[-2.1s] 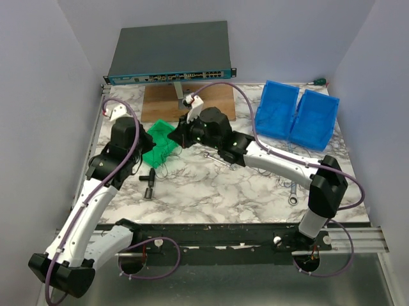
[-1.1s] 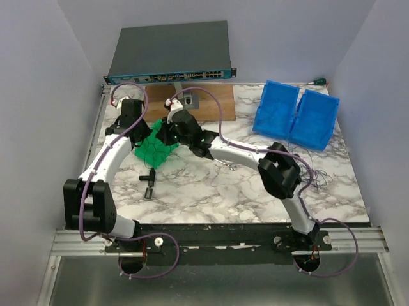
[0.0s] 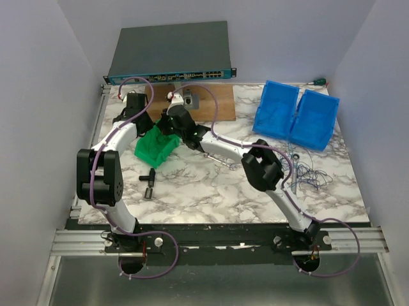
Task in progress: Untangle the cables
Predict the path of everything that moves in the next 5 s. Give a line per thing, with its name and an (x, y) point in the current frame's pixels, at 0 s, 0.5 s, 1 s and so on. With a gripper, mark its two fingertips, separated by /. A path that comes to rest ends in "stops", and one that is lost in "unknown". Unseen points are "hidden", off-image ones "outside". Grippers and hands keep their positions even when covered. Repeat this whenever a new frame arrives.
thin black cable: (304, 173) (300, 173) (296, 172) (291, 171) (283, 170) (275, 168) (272, 167) (272, 167) (261, 169) (244, 172) (242, 170)
thin blue cable: (307, 175) (307, 175) (307, 175) (301, 175) (297, 175) (297, 175) (297, 176) (297, 177) (279, 178) (251, 179) (249, 177)
thin dark cable: (307, 175) (307, 175) (307, 175) (299, 174) (294, 173) (292, 173) (291, 174) (291, 175) (278, 176) (258, 178) (257, 175)
thin purple cable: (310, 177) (310, 177) (310, 177) (302, 175) (297, 175) (297, 175) (297, 176) (297, 177) (280, 177) (254, 177) (252, 175)
robot's left gripper: (148, 127)/(148, 127) (149, 130)/(149, 130) (149, 132)/(150, 132) (146, 139)/(158, 133) (157, 146)/(177, 142) (180, 158)/(199, 164) (186, 157)/(203, 166) (189, 159)/(206, 168) (189, 159)/(206, 168) (190, 160)/(206, 169) (203, 162)/(218, 171)
robot's right gripper: (158, 126)/(158, 126) (157, 135)/(163, 134) (155, 129)/(169, 126) (170, 137)/(186, 134) (228, 142)/(248, 142) (257, 150)/(277, 156) (271, 152)/(290, 160) (282, 159)/(288, 162) (238, 151)/(238, 151) (221, 153)/(241, 154) (264, 165)/(283, 170)

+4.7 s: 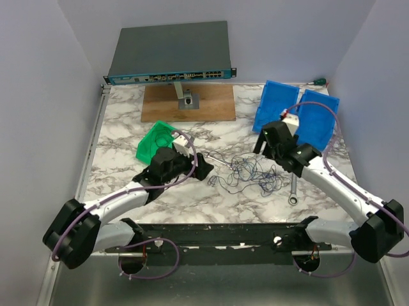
thin black cable: (242, 170) (236, 170) (216, 172) (212, 172) (211, 171) (211, 171) (211, 171) (213, 171) (215, 173) (218, 172) (219, 168)
thin blue cable: (249, 177) (244, 177) (224, 179) (222, 179) (222, 179) (222, 179) (222, 179) (222, 178) (223, 175) (225, 169) (227, 164)
thin dark cable: (257, 175) (251, 176) (229, 176) (226, 177) (226, 177) (226, 177) (226, 177) (226, 173) (227, 168) (227, 162) (229, 157)
thin purple cable: (252, 175) (247, 176) (226, 178) (224, 178) (224, 178) (224, 178) (224, 178) (224, 178) (224, 175) (225, 169) (227, 164)
robot's left gripper: (197, 158)/(213, 166) (202, 162)/(217, 172) (199, 161)/(215, 172) (200, 161)/(215, 172) (196, 162)/(212, 173) (196, 164)/(212, 174) (196, 164)/(212, 174) (196, 164)/(212, 173) (198, 156)/(215, 166) (198, 155)/(215, 165) (204, 149)/(222, 156)
robot's right gripper: (258, 147)/(277, 152) (262, 171)/(269, 172) (237, 165)/(238, 165) (234, 163)/(249, 165) (226, 169)/(240, 167) (218, 169)/(230, 166) (219, 168)/(219, 168) (221, 155)/(221, 155) (224, 148)/(224, 148) (226, 141)/(226, 141) (223, 135)/(223, 135)

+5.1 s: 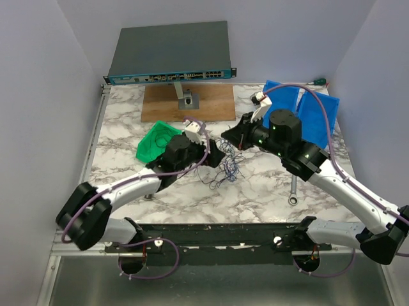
thin black cable: (219, 167) (214, 161) (191, 154) (177, 155) (174, 154) (177, 153) stops
thin blue cable: (227, 164) (229, 155) (234, 150) (222, 170) (214, 177) (215, 179) (216, 180) (216, 180) (216, 180) (216, 179) (213, 178)
thin dark cable: (229, 156) (233, 140) (261, 133) (274, 154) (279, 166) (268, 174) (258, 176) (252, 171) (250, 170) (248, 167) (247, 154)
thin purple cable: (228, 164) (230, 155) (238, 153) (226, 169) (216, 170) stops
robot's left gripper: (207, 147)/(225, 153) (220, 155)/(221, 155) (182, 155)/(182, 155) (158, 161)/(158, 161) (161, 160)/(161, 160) (173, 161)/(191, 162) (187, 161)/(206, 167) (207, 166)/(222, 178) (214, 170)/(227, 184) stops
robot's right gripper: (223, 134)/(223, 134) (238, 113)/(238, 113) (310, 103)/(310, 103) (342, 120)/(342, 120) (302, 128)/(302, 128) (276, 159)/(276, 159) (258, 167)/(280, 175) (252, 176)/(272, 186) (255, 166)/(272, 177) (259, 170)/(259, 170) (257, 149)/(257, 149)

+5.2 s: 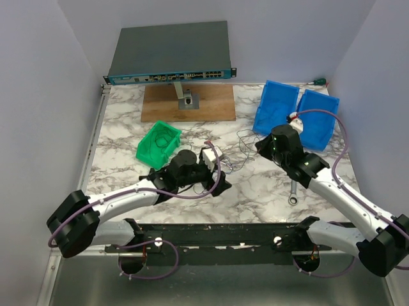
thin black cable: (179, 153) (179, 153) (179, 153) (179, 153) (179, 153) (178, 148) (175, 144) (173, 144) (170, 144) (168, 142) (167, 140)
thin blue cable: (211, 177) (209, 178) (206, 177) (206, 177) (205, 177) (198, 177) (194, 177) stops
thin dark cable: (247, 146) (251, 136) (273, 136) hidden (286, 120) (280, 119) (276, 119) stops
robot's left gripper: (220, 168)/(232, 185) (229, 168)/(238, 178) (206, 163)/(206, 163) (193, 157)/(193, 157) (197, 158)/(197, 158) (181, 158)/(181, 158) (172, 168)/(172, 168) (171, 167)/(172, 167) (171, 167)/(171, 167) (171, 165)/(171, 165) (174, 162)/(174, 162)
robot's right gripper: (258, 144)/(258, 144) (260, 136)/(260, 136) (288, 136)/(288, 136) (319, 123)/(319, 123) (312, 114)/(312, 114) (216, 119)/(216, 119) (164, 126)/(164, 126) (155, 118)/(155, 118) (165, 138)/(165, 138) (155, 135)/(167, 124) (194, 151)/(211, 143)

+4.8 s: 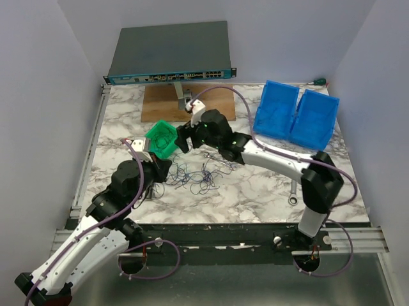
thin blue cable: (194, 177) (195, 177) (196, 178) (196, 178) (196, 175) (195, 171) (202, 170) (210, 169) (219, 168) (219, 165) (214, 160)
thin purple cable: (216, 170) (216, 171) (215, 172) (215, 170) (230, 163) (255, 154) (257, 152) (257, 150) (256, 148) (256, 146) (246, 142)
robot's left gripper: (171, 161)/(171, 161) (179, 167)/(179, 167) (181, 167)/(181, 167) (181, 167)/(181, 167) (182, 171)/(182, 171) (158, 167)/(158, 167) (182, 158)/(195, 161) (186, 152)/(205, 157) (215, 151)/(228, 163) (238, 144)/(247, 154) (219, 143)/(219, 143)
robot's right gripper: (175, 142)/(190, 131) (220, 156)/(239, 153) (224, 162)/(234, 161) (228, 154)/(228, 154) (242, 120)/(242, 120) (314, 107)/(314, 107) (287, 111)/(287, 111) (281, 107)/(281, 107) (279, 100)/(279, 100) (279, 96)/(279, 96) (297, 100)/(297, 100)

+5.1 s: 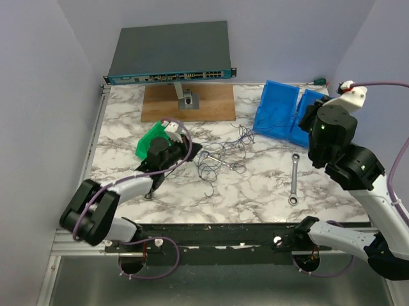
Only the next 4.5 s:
thin blue cable: (212, 158) (198, 166) (201, 163) (196, 141) (193, 127) (198, 128) (210, 125) (214, 135) (219, 132) (225, 129)
thin purple cable: (243, 142) (304, 167) (262, 161) (257, 169) (257, 163) stops
robot's left gripper: (202, 145)/(202, 145) (162, 148)/(162, 148) (176, 148)/(177, 148) (178, 128)/(178, 128) (181, 117)/(181, 117) (176, 119)/(176, 119) (202, 129)/(203, 129) (206, 135)/(206, 135) (203, 137)/(203, 137) (213, 133)/(213, 133)
robot's right gripper: (312, 106)/(312, 106) (360, 119)/(360, 119) (272, 123)/(282, 123) (227, 167)/(242, 160) (208, 173)/(216, 166) (210, 148)/(210, 148) (211, 128)/(211, 128) (234, 181)/(234, 181) (237, 152)/(237, 152) (247, 132)/(247, 132)

